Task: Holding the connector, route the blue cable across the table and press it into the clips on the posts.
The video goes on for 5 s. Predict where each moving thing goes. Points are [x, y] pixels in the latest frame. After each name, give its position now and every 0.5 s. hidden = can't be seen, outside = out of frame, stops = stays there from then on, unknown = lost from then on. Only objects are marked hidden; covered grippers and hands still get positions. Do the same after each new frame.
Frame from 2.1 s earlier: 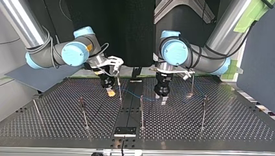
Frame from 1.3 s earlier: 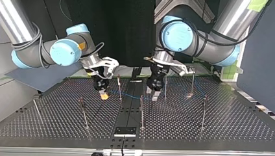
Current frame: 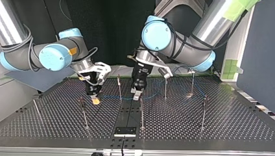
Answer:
blue cable with connector: [152, 95] [152, 95] [152, 95] [152, 96] [152, 99] [151, 101] [151, 98] stops
robot's left gripper: [134, 95] [127, 95] [123, 103] [127, 105] [128, 97] [127, 87] [132, 80] [133, 70] [132, 67] [126, 72] [127, 78]
robot's right gripper: [98, 98] [98, 98] [99, 98] [99, 97] [99, 96] [101, 86] [100, 78] [104, 69] [101, 72] [100, 72] [99, 75]

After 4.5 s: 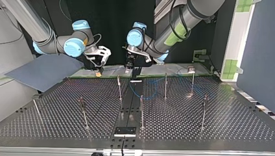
robot's left gripper: [126, 72] [127, 78] [128, 83] [136, 88] [136, 88] [131, 83] [125, 71] [114, 67] [102, 62] [100, 68] [103, 73]
robot's right gripper: [100, 72] [99, 75] [100, 77] [96, 80] [92, 80] [87, 80] stops

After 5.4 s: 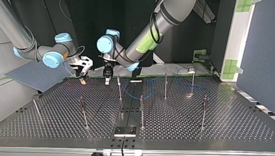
blue cable with connector: [146, 97] [146, 97] [146, 97] [146, 97] [144, 97] [142, 97] stops
robot's left gripper: [107, 82] [105, 80] [103, 80] [103, 81] [98, 86] [96, 87] [92, 92] [89, 102] [95, 109] [98, 109] [98, 103]
robot's right gripper: [86, 80] [86, 80] [86, 80] [83, 86] [75, 93] [67, 98] [66, 98] [66, 99] [65, 100] [63, 102] [63, 102]

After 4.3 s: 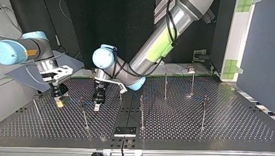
robot's left gripper: [96, 110] [98, 106] [98, 98] [91, 78] [87, 62] [83, 62] [90, 60] [96, 55] [106, 55] [122, 61] [140, 65]

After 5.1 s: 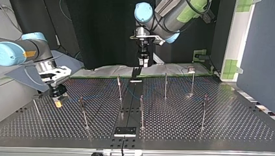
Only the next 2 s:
robot's left gripper: [143, 65] [158, 65] [168, 61] stops

